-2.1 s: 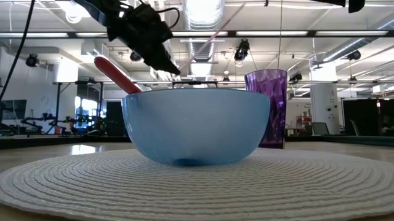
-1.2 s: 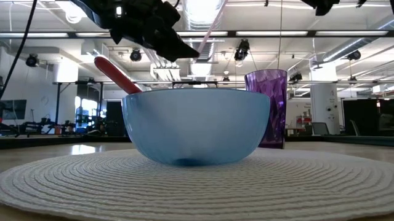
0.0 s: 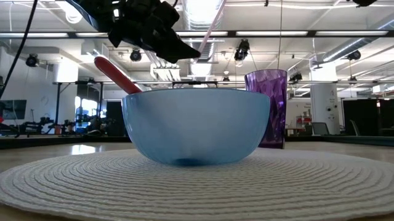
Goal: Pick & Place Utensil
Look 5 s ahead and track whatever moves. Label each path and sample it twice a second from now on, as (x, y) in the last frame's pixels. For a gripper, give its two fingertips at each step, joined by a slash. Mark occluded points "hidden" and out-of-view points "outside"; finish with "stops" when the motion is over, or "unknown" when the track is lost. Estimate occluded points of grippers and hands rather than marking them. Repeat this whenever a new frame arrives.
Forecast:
pink straw: (213, 25) (213, 25) (216, 25) (220, 26) (227, 25) (252, 18) (272, 16) (276, 31) (279, 45) (279, 58) (274, 67)
robot's right gripper: outside outside outside outside outside outside outside outside (283, 19)/(283, 19) (274, 40)/(274, 41) (265, 53)/(265, 53)

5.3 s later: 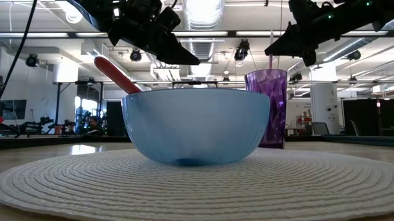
pink straw: (270, 73) (270, 73) (272, 82) (274, 90) stops
robot's left gripper: (197, 62)/(196, 61) (197, 62)/(196, 61) (197, 62)/(196, 61) (197, 63)/(196, 61) (194, 51)/(193, 49) (176, 29)/(175, 26) (149, 22)/(147, 19) (130, 28)/(130, 28) (116, 25)/(116, 25) (110, 36)/(110, 36) (99, 33)/(99, 33)
robot's right gripper: (265, 53)/(265, 53) (264, 53)/(265, 54) (263, 46)/(266, 52) (264, 38)/(268, 46) (265, 26)/(269, 33) (275, 11)/(278, 18) (296, 2)/(296, 9) (300, 14)/(300, 14) (299, 18)/(299, 18) (311, 12)/(311, 12) (313, 20)/(313, 21)

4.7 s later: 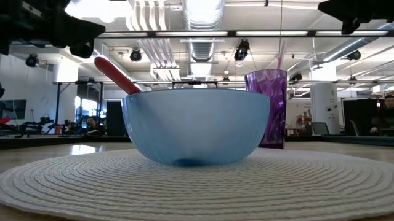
robot's left gripper: (103, 28)/(103, 28) (96, 41)/(96, 41) (95, 50)/(95, 50) (97, 64)/(97, 64) stops
robot's right gripper: (317, 8)/(317, 8) (310, 31)/(310, 31) (309, 38)/(309, 38) (311, 48)/(311, 48) stops

